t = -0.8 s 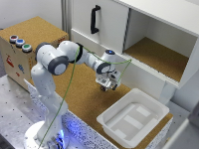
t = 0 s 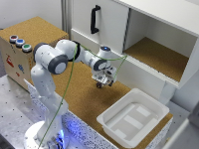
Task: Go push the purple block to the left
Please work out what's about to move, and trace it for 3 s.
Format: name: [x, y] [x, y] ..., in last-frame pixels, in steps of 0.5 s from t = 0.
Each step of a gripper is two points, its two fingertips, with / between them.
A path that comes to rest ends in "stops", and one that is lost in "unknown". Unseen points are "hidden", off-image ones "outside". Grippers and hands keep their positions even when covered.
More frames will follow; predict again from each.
purple block: [99, 85] [95, 84] [91, 83] [90, 83] stops
gripper: [104, 82]/[104, 82] [99, 79]/[99, 79] [93, 76]/[93, 76] [92, 72]/[91, 71] [94, 73]/[88, 69] stops

